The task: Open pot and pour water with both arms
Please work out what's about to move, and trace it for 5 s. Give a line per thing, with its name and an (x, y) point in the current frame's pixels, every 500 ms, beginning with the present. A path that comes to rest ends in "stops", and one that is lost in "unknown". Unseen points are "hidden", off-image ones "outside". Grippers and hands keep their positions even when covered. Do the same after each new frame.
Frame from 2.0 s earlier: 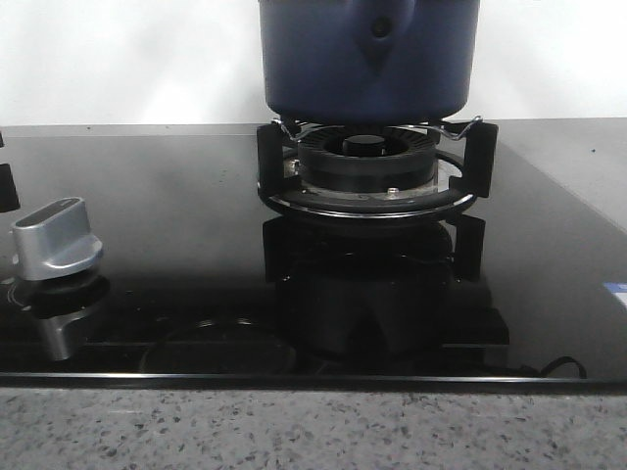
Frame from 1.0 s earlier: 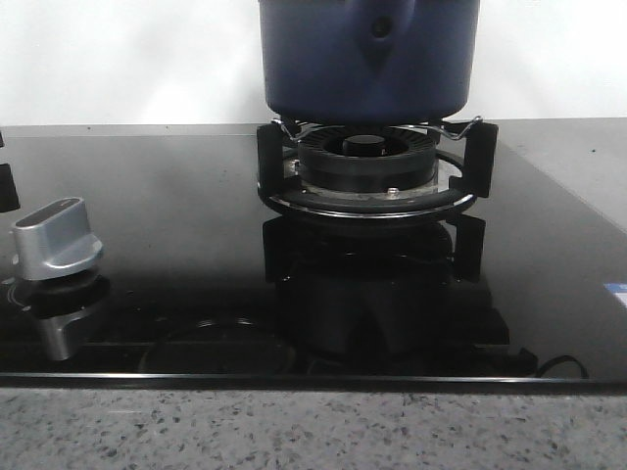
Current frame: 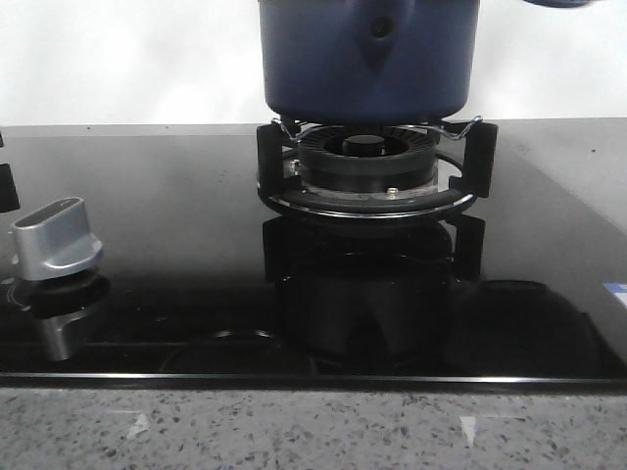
blue bowl: (558, 2) (596, 30) (618, 57) (618, 64) (618, 76) (619, 95) (620, 115) (620, 122) stops

